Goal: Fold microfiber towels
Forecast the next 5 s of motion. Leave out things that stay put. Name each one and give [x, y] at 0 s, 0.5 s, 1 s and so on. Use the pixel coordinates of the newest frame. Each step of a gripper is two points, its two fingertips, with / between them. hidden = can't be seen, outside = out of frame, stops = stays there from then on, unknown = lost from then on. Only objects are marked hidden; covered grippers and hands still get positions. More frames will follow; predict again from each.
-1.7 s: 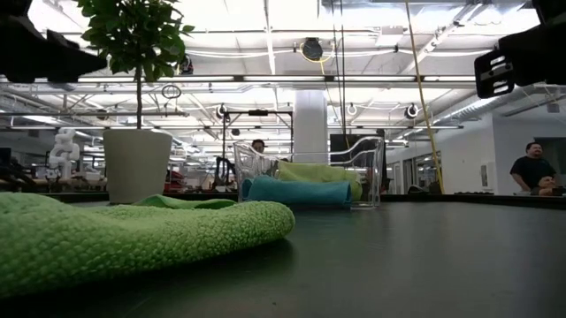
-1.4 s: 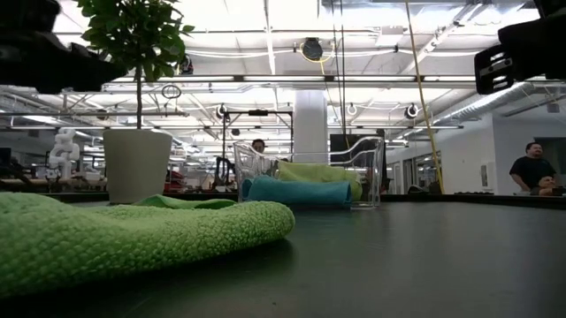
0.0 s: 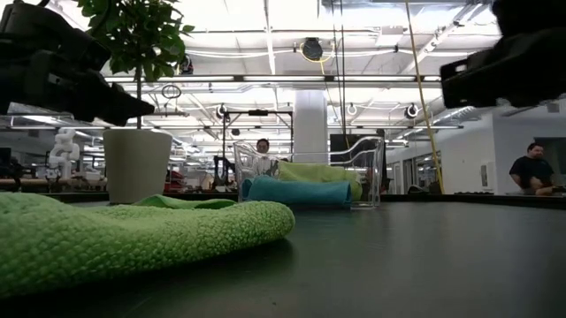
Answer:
green microfiber towel: [119, 238] [119, 238] [119, 238] [119, 238] [119, 238] [119, 238] [119, 238] [119, 231] [127, 225] [163, 227] [228, 242]
left gripper: [155, 108]/[150, 111] [151, 114]/[147, 118] [151, 119]/[147, 122] [151, 120]/[148, 123] [152, 117]/[149, 121] [154, 112]/[150, 116] [156, 107]/[152, 110] [154, 109]/[150, 113] [153, 113]/[144, 118] [151, 120]/[121, 135] [149, 125]/[113, 144]
right gripper: [445, 99]/[448, 106] [393, 111]/[397, 119] [341, 128]/[345, 134] [282, 152]/[286, 158] [240, 164]/[245, 171] [225, 184]/[231, 190] [210, 204]/[217, 208] [211, 204]/[217, 208] [228, 204]/[233, 208] [304, 206]/[310, 210] [400, 208]/[408, 212]

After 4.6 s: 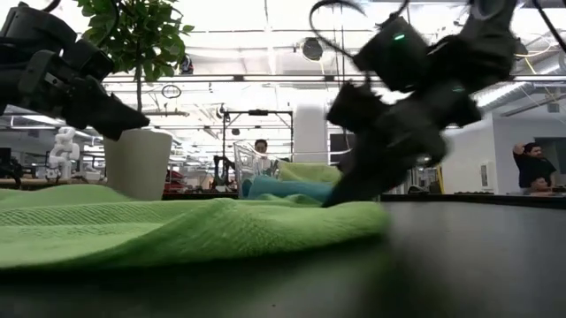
green microfiber towel: [170, 228] [232, 243] [248, 245] [249, 244] [255, 242] [261, 240] [264, 240] [264, 240] stops
left gripper: [150, 121]/[117, 139] [149, 125]/[113, 144] [149, 125]/[113, 144] [147, 130]/[111, 147] [139, 151]/[99, 163] [131, 172]/[88, 178] [98, 193]/[58, 194] [86, 192]/[46, 196] [111, 178]/[88, 194] [144, 163]/[104, 182] [140, 174]/[100, 177]
right gripper: [319, 207]/[325, 210] [393, 199]/[404, 202] [366, 170]/[389, 170] [370, 194]/[391, 199] [382, 177]/[396, 183] [394, 160]/[401, 166] [405, 162]/[411, 169] [407, 162]/[412, 169] [409, 156]/[413, 163] [406, 158]/[411, 165] [409, 162]/[415, 170]

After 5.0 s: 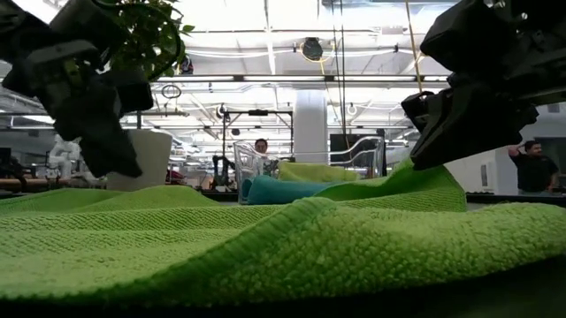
green microfiber towel: [269, 240] [276, 244] [281, 252] [283, 252] [282, 250] [282, 246] [285, 238] [305, 223] [305, 207] [310, 214] [307, 211]
left gripper: [140, 174]/[100, 177] [103, 201]/[92, 202] [96, 197]/[80, 198] [108, 197]/[73, 199] [142, 189]/[96, 198] [168, 181]/[129, 191] [181, 170]/[176, 175] [161, 159]/[157, 164] [141, 145]/[136, 149] [108, 176]/[102, 180] [77, 173]/[71, 178]
right gripper: [409, 162]/[415, 170] [429, 167]/[435, 175] [441, 172]/[449, 181] [439, 172]/[447, 180] [438, 170]/[446, 179] [433, 164]/[440, 172] [422, 151]/[428, 159] [495, 99]/[501, 109] [562, 72]/[564, 83] outside outside

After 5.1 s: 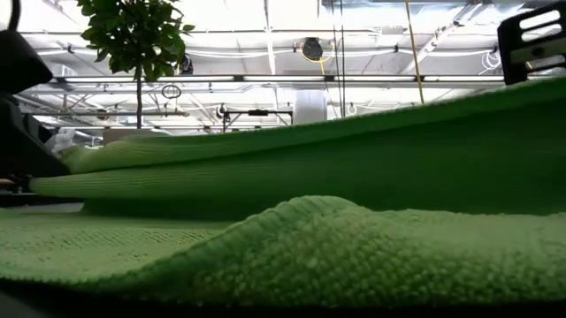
green microfiber towel: [306, 210] [294, 221] [314, 190] [319, 181] [307, 197] [296, 212] [290, 224] [284, 236] [285, 245] [283, 247] [265, 230]
left gripper: [71, 171]/[65, 176] [35, 178]/[30, 183] outside outside outside outside outside [22, 208]/[4, 216] [49, 203]/[29, 212] [84, 197]/[58, 204] [126, 186]/[80, 187]

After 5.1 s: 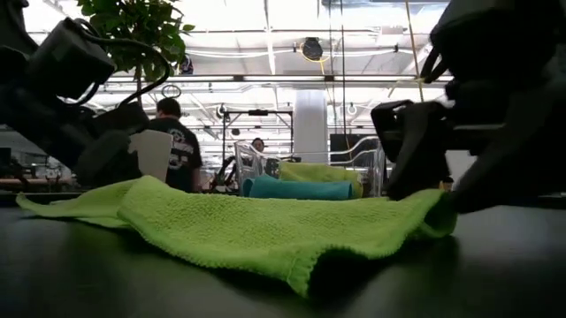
green microfiber towel: [262, 226] [248, 226] [248, 226] [294, 223] [271, 225] [271, 225] [261, 223] [216, 223] [166, 223] stops
left gripper: [134, 184]/[85, 184] [172, 161]/[163, 165] [180, 200]/[128, 203] [241, 200]/[179, 201] [210, 140]/[144, 144] [251, 184]/[229, 192] [265, 225]/[235, 235] [205, 171]/[164, 170] [134, 100]/[87, 88] [131, 121]/[114, 133] [116, 163]/[83, 176]
right gripper: [391, 197]/[453, 210] [370, 210]/[419, 231] [382, 208]/[416, 222] [480, 212]/[544, 208] [455, 148]/[522, 141] [414, 193]/[456, 204] [429, 201]/[479, 207] [448, 172]/[512, 199] [457, 144]/[533, 197] [365, 215]/[426, 243] [346, 199]/[406, 234]

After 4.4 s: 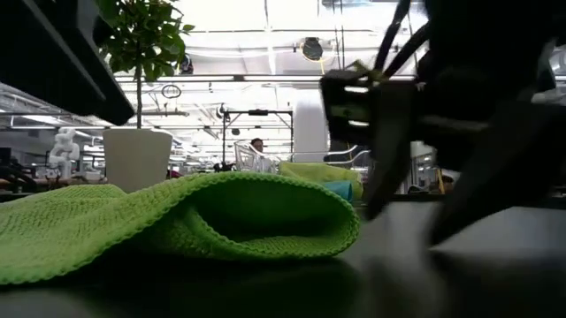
green microfiber towel: [166, 223] [166, 223] [167, 223] [167, 223] [159, 222] [170, 182] [164, 156] [188, 129] [192, 124] [183, 114] [201, 104]
left gripper: [134, 113]/[120, 125] [119, 154]/[89, 167] [120, 190]/[78, 204] [168, 203]/[135, 217] [168, 201]/[137, 217] [155, 109]/[121, 115] [116, 64]/[106, 77] [142, 108]/[133, 118] [190, 61]/[185, 72] [213, 43]/[209, 55] outside
right gripper: [369, 218]/[430, 245] [350, 202]/[410, 236] [328, 187]/[386, 230] [300, 177]/[344, 229] [294, 171]/[302, 196] [270, 102]/[275, 117] [259, 59]/[268, 69] [260, 0]/[267, 4] outside outside outside

